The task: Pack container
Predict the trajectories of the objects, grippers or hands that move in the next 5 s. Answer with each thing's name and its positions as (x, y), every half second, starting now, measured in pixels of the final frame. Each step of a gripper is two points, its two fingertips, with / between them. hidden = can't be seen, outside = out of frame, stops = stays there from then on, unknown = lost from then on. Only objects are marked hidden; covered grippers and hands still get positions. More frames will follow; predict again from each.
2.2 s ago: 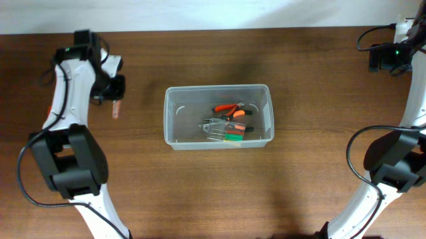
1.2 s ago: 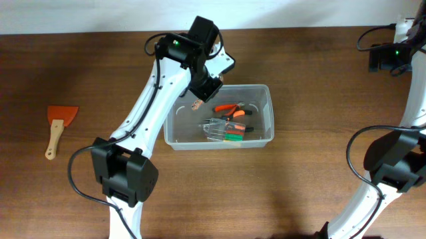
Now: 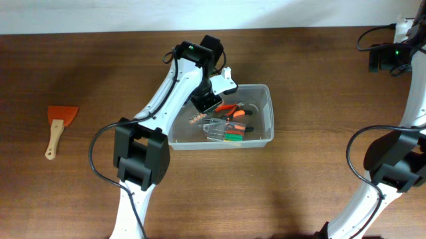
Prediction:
robot's left gripper: (207, 110)/(209, 113) (206, 117)/(209, 120) (206, 110)/(212, 117) (175, 55)/(199, 73) (110, 53)/(145, 58) (71, 53)/(116, 56) (34, 122)/(76, 115) (24, 135)/(64, 126) (9, 127)/(48, 124) (31, 137)/(64, 135) (32, 136)/(65, 137)

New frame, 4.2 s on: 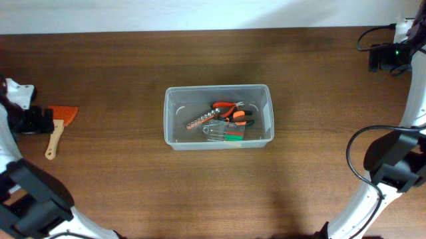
orange scraper with wooden handle: (59, 128) (59, 128) (59, 128) (59, 128) (59, 128) (59, 128) (59, 128) (59, 128) (60, 128) (62, 126) (83, 84)
robot's left gripper: (16, 131)/(53, 128) (35, 139)/(67, 138) (33, 137)/(65, 138) (37, 140)/(68, 140) (43, 145)/(72, 145) (41, 143)/(71, 142) (44, 142)/(67, 142) (50, 142)/(61, 142) (54, 142)/(58, 142) (55, 143)/(60, 143) (63, 92)/(67, 93)

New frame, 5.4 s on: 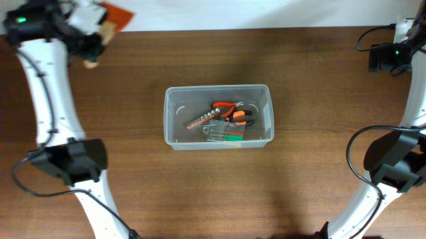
orange scraper with wooden handle: (107, 31) (202, 59) (231, 87) (227, 107) (226, 114) stops
robot's left gripper: (108, 46)/(112, 48) (206, 74)/(209, 78) (212, 101)/(214, 104) (212, 111)/(213, 114) (211, 117)/(212, 120) (211, 120)/(213, 123) (211, 111)/(216, 122) (193, 31)/(210, 61) (90, 14)/(128, 38) (53, 30)/(106, 48) (68, 129)/(122, 144)

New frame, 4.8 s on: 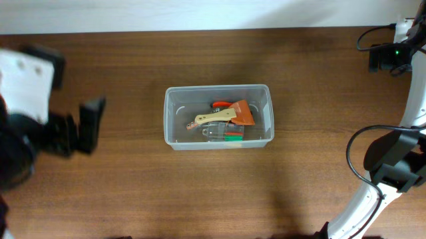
robot's left gripper: (57, 86)/(113, 103) (78, 188)/(135, 206) (84, 209)/(142, 226) (80, 195)/(139, 212) (94, 144)/(146, 166) (90, 140)/(137, 148) (91, 144)/(135, 147) (93, 147)/(134, 148) (104, 151)/(141, 154) stops

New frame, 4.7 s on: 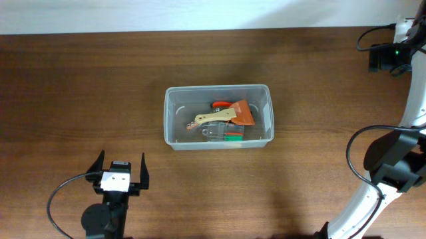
robot's right gripper: (372, 64)/(409, 64) (372, 64)/(409, 64) (372, 64)/(409, 64) (372, 64)/(409, 64) (372, 64)/(409, 64) (368, 30)/(409, 27) outside (353, 24)/(407, 23) (334, 92)/(386, 87) (320, 123)/(367, 117) (316, 137)/(361, 131)

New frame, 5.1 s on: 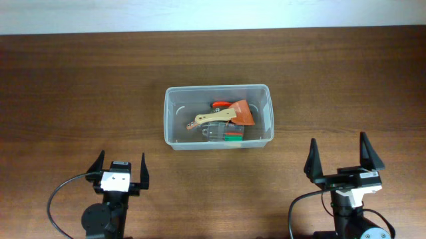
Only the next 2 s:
robot's right gripper: (315, 139)/(360, 133) (302, 141)/(341, 135) (294, 149)/(329, 143) stops

